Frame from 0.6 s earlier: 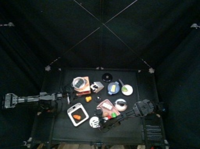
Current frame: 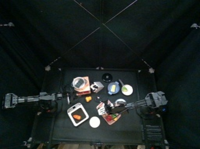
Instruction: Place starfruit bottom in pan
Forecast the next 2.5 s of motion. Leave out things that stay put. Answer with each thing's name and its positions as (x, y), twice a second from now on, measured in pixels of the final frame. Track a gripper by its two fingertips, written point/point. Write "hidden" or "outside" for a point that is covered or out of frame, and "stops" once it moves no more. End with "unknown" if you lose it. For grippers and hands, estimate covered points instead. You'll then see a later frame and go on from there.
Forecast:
white slotted spatula: (105, 110) (123, 97) (134, 93) (136, 92) (136, 92) (134, 91)
robot's right gripper: (96, 111)/(102, 109) (114, 94)/(119, 93) (126, 89)/(131, 90) (128, 90)/(133, 91) (127, 90)/(133, 91) (125, 90)/(131, 90)

